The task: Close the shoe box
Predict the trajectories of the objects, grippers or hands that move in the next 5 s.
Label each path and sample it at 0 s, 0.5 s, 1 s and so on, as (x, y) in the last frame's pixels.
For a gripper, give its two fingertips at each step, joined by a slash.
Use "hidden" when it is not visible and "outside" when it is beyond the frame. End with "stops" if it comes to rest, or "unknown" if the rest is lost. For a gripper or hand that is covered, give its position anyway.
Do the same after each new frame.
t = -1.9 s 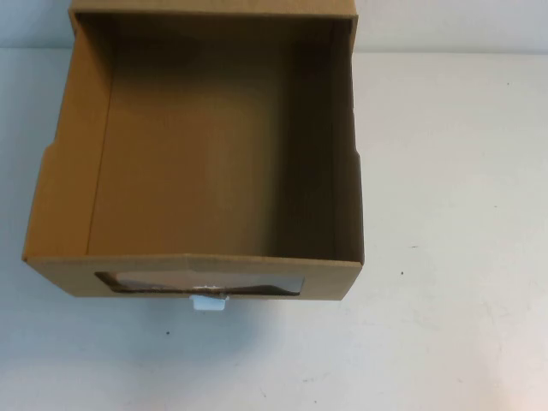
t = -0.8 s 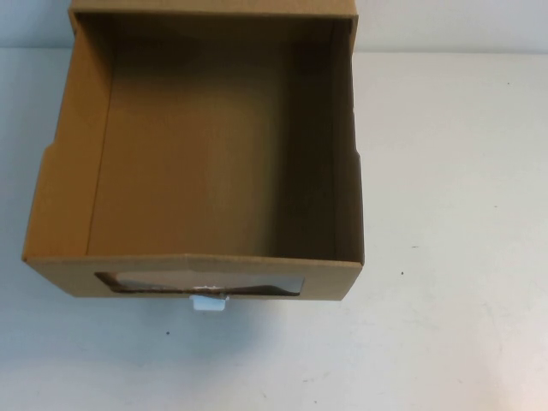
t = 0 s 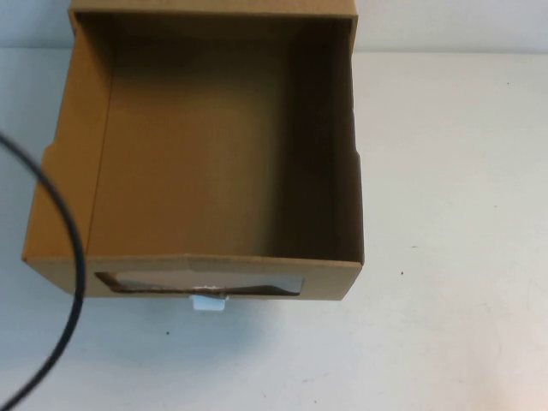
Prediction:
brown cardboard shoe box drawer: (200, 161) (200, 161) (200, 161) (200, 161) (200, 161) (200, 161) (200, 161) (201, 159) (206, 144) (212, 120) (218, 95)
black robot gripper: outside outside outside outside outside (467, 246)/(470, 270) (250, 346)/(266, 372) (179, 310)/(195, 331) (181, 254)/(194, 275) (182, 169)/(192, 191) (182, 85)/(189, 107)

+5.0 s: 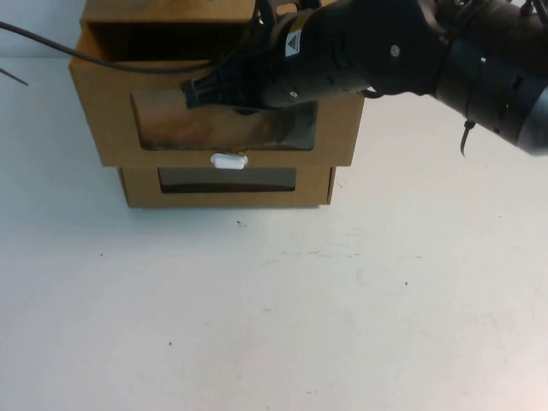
brown cardboard shoe box drawer: (218, 95) (220, 93) (227, 86) (227, 74) (222, 67) (222, 59) stops
black robot gripper: (182, 85)/(189, 107) (195, 63)/(201, 86) (206, 52)/(211, 74) (205, 30)/(208, 51) (206, 37)/(211, 57) (282, 48)/(293, 78) (445, 176)/(482, 242) (514, 293)/(536, 308) (527, 349)/(540, 333) (525, 358)/(539, 342) outside

